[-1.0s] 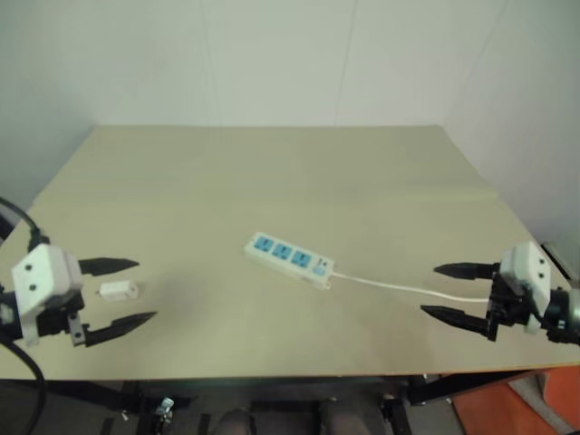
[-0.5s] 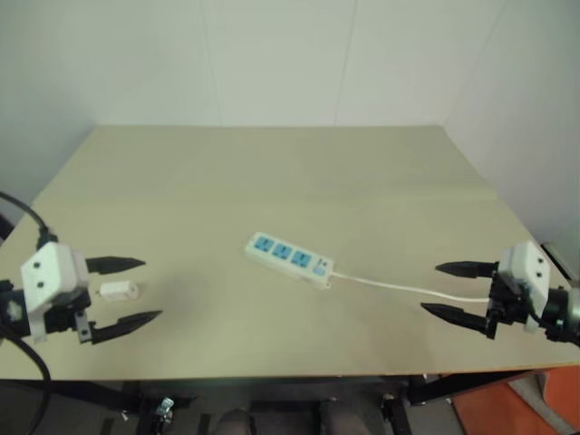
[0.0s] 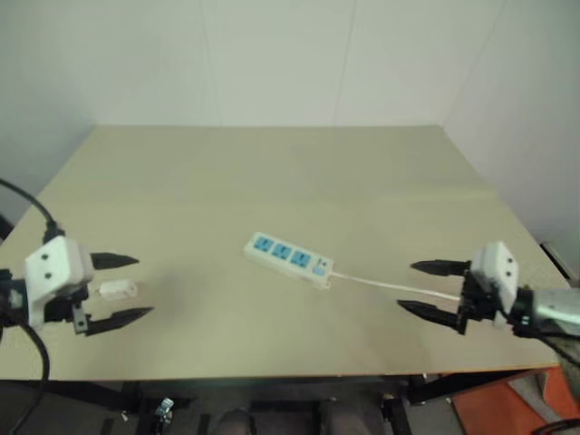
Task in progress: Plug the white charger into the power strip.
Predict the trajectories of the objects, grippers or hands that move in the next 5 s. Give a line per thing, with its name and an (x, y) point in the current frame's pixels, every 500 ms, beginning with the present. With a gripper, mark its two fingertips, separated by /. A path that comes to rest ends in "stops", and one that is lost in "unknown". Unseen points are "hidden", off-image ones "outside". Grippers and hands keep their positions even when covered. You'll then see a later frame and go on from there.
white power strip with blue sockets: (289, 260) (288, 259) (286, 259) (283, 262) (272, 280) (261, 298) (258, 305) stops
white charger: (119, 291) (117, 292) (114, 293) (111, 294) (106, 298) (101, 302) (101, 301) (101, 301) (103, 301) (105, 300) (107, 298)
left gripper: (140, 261)/(154, 308) (152, 255)/(164, 302) (167, 251)/(176, 298) (174, 249)/(182, 296) (163, 247)/(168, 293) (151, 245)/(153, 291) (131, 262)/(134, 302) (118, 281)/(121, 314) (112, 291)/(114, 321) (118, 292)/(120, 316) (124, 292)/(125, 309)
right gripper: (410, 266)/(396, 302) (373, 261)/(358, 293) (340, 257)/(324, 285) (318, 258)/(303, 285) (310, 271)/(298, 301) (301, 284)/(293, 317) (299, 290)/(292, 326) stops

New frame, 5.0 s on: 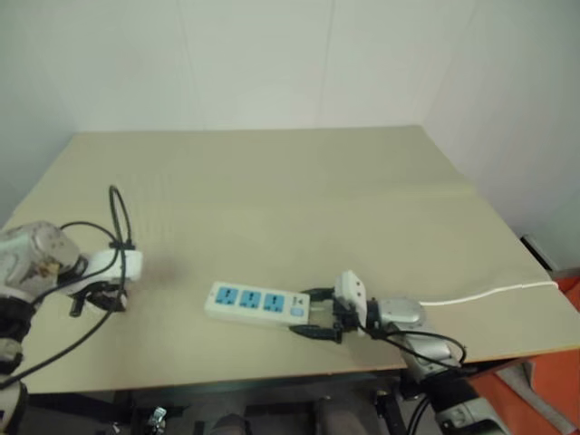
white charger: (107, 298) (232, 247) (266, 267) (277, 282) (288, 295) (287, 299) (281, 303) (269, 306) (269, 306) (277, 306) (279, 306)
left gripper: (124, 292)/(125, 309) (245, 237)/(246, 251) (279, 256)/(278, 273) (291, 272)/(291, 288) (301, 285)/(302, 300) (299, 289)/(300, 305) (292, 293)/(293, 310) (280, 295)/(281, 314) (277, 295)/(279, 315) (266, 294)/(266, 334) (239, 286)/(236, 328)
right gripper: (297, 293)/(288, 328) (303, 293)/(294, 329) (301, 290)/(299, 327) (301, 290)/(298, 327) (302, 290)/(298, 327) (301, 291)/(298, 328) (299, 292)/(295, 329) (293, 294)/(289, 331) (293, 294)/(289, 332) (299, 293)/(295, 330) (315, 289)/(312, 328)

